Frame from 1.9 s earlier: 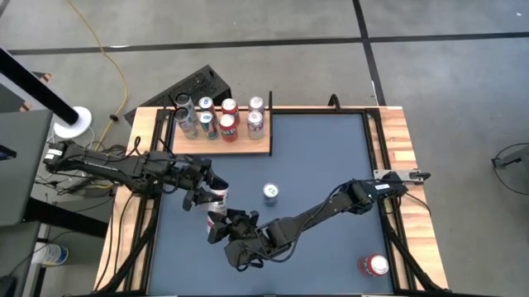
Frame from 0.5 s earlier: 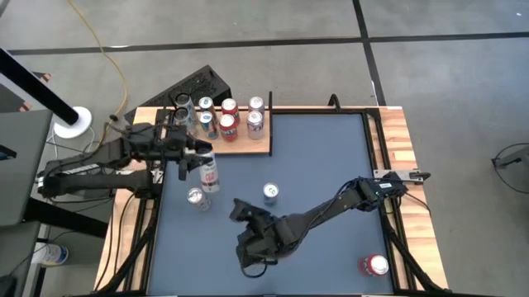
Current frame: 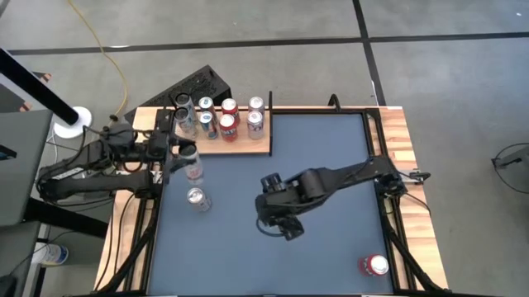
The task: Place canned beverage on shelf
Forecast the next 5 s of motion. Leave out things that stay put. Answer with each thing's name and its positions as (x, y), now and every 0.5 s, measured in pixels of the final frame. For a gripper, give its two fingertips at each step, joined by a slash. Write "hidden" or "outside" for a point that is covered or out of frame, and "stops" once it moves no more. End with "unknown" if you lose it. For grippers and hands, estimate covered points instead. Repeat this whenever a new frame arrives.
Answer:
tall silver can: (192, 164) (192, 192) (205, 204) (213, 200) (217, 197) (217, 196) (217, 198) (217, 196) (217, 182) stops
robot's left gripper: (195, 142)/(196, 158) (198, 173)/(189, 190) (211, 189)/(204, 208) (217, 184)/(211, 204) (223, 182)/(219, 201) (223, 182)/(218, 201) (223, 180)/(217, 203) (223, 180)/(217, 203) (211, 164)/(208, 185) (213, 167)/(211, 189) (225, 174)/(222, 197)
robot's right gripper: (276, 221)/(267, 200) (265, 218)/(262, 194) (235, 215)/(232, 193) (228, 206)/(227, 181) (222, 216)/(216, 191) (219, 210)/(216, 191) (219, 208)/(217, 194) (219, 206)/(217, 192) (217, 191)/(218, 177) stops

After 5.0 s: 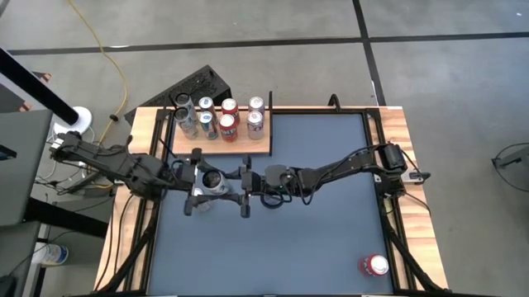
tall silver can: (217, 184) (221, 185) (225, 186) (226, 190) (226, 191) (226, 190) (227, 190) (220, 179) (206, 163) (190, 148) (182, 146)
robot's left gripper: (225, 174)/(222, 197) (214, 169)/(211, 191) (224, 172)/(222, 193) (224, 171)/(220, 193) (229, 180)/(224, 201) (227, 180)/(224, 199) (226, 181)/(224, 197) (221, 177)/(219, 192) (201, 148)/(202, 162) (192, 137)/(193, 150) (179, 137)/(183, 149)
robot's right gripper: (217, 191)/(219, 177) (221, 192)/(222, 178) (226, 194)/(228, 181) (227, 197)/(228, 184) (227, 198)/(228, 184) (227, 196)/(229, 183) (227, 198)/(229, 183) (233, 194)/(236, 172) (259, 200)/(260, 175) (278, 195)/(276, 171) (278, 180)/(277, 159)

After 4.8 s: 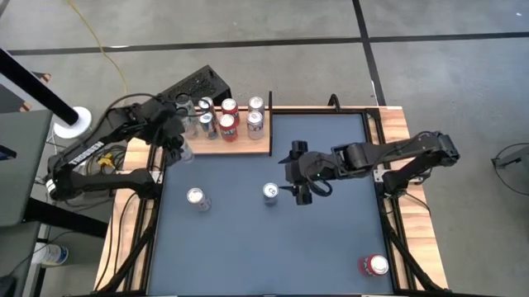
tall silver can: (182, 147) (181, 144) (180, 140) (180, 138) stops
robot's left gripper: (180, 137)/(184, 149) (181, 133)/(184, 146) (177, 128)/(181, 140) (176, 127)/(180, 138) (176, 125)/(180, 136) (178, 125)/(183, 136) (177, 123)/(183, 134) (174, 119)/(182, 130) (174, 113)/(183, 123) (168, 121)/(179, 130) (170, 123)/(181, 131)
robot's right gripper: (280, 185)/(279, 163) (276, 175)/(276, 154) (276, 170)/(276, 149) stops

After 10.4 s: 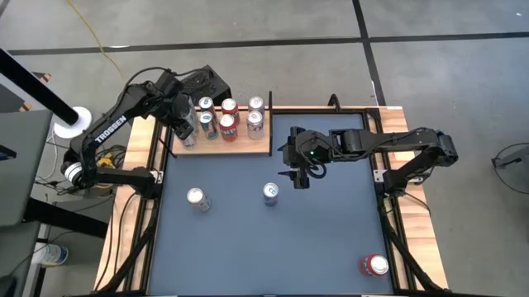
robot's left gripper: (179, 120)/(187, 129) (179, 121)/(186, 130) (176, 119)/(186, 130) (173, 110)/(183, 122) (194, 135)/(196, 149) (210, 183)/(206, 200) (215, 193)/(210, 212) (214, 188)/(209, 207) (211, 182)/(207, 201) (197, 165)/(196, 182) (196, 168)/(194, 185)
robot's right gripper: (279, 172)/(278, 152) (279, 172)/(278, 152) (279, 172)/(278, 152) (278, 172)/(278, 151) (275, 179)/(275, 158) (276, 195)/(275, 174) (270, 201)/(274, 181) (266, 196)/(271, 177) (266, 202)/(271, 182) stops

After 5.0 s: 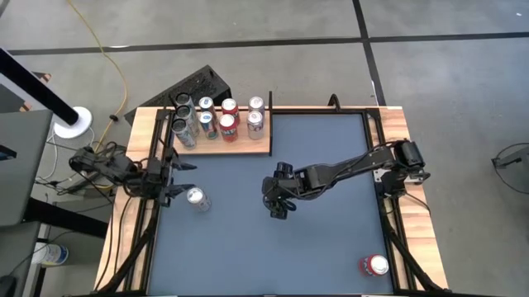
slim blue and silver can: (270, 195) (265, 192) (259, 190) (248, 179) (233, 163) (218, 147) (215, 141) (220, 143) (234, 155) (236, 161) (235, 164)
robot's left gripper: (196, 168)/(194, 185) (203, 174)/(201, 190) stops
robot's right gripper: (267, 201)/(270, 184) (267, 201)/(270, 185) (266, 196)/(267, 186) (241, 169)/(240, 158) (222, 145)/(222, 134) (214, 141)/(213, 131) (217, 139)/(216, 129) (221, 143)/(219, 134) (232, 153)/(230, 144) (237, 173)/(233, 162) (234, 171)/(230, 159)

